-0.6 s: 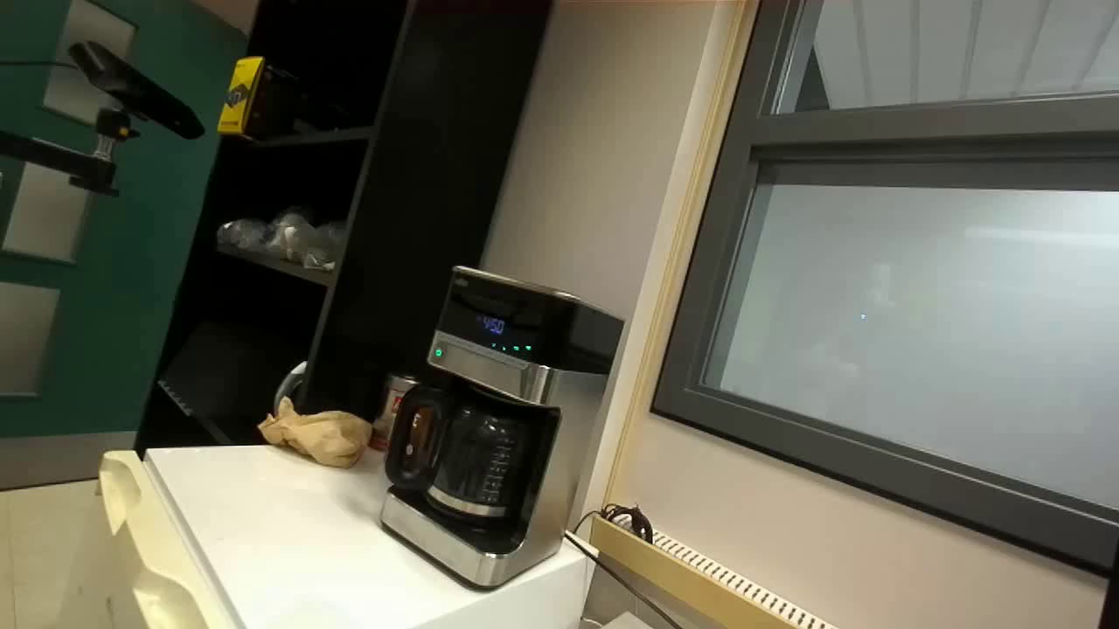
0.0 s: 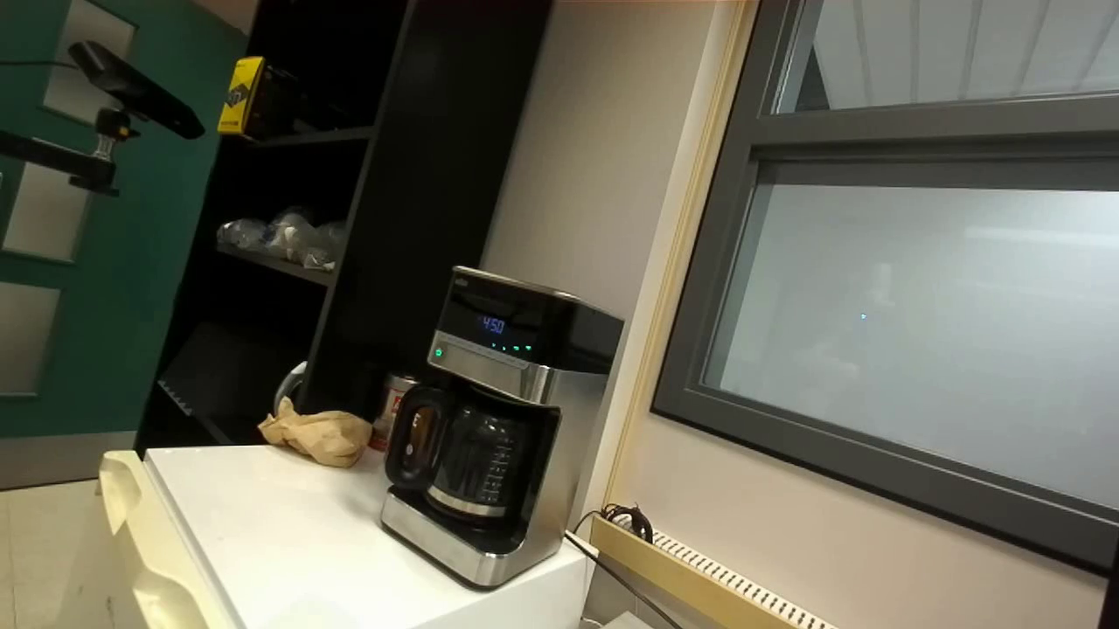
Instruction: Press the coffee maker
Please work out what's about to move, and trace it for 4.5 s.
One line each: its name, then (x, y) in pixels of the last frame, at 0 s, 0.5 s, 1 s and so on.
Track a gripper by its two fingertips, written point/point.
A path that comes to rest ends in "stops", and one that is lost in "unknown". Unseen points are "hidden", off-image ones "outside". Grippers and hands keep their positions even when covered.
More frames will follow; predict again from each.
black two-finger gripper: outside outside (318, 59)/(472, 51) (404, 161)/(478, 158) (444, 279)/(455, 278) (455, 326)/(463, 326) (482, 352)/(491, 352) (493, 362)/(502, 362) stops

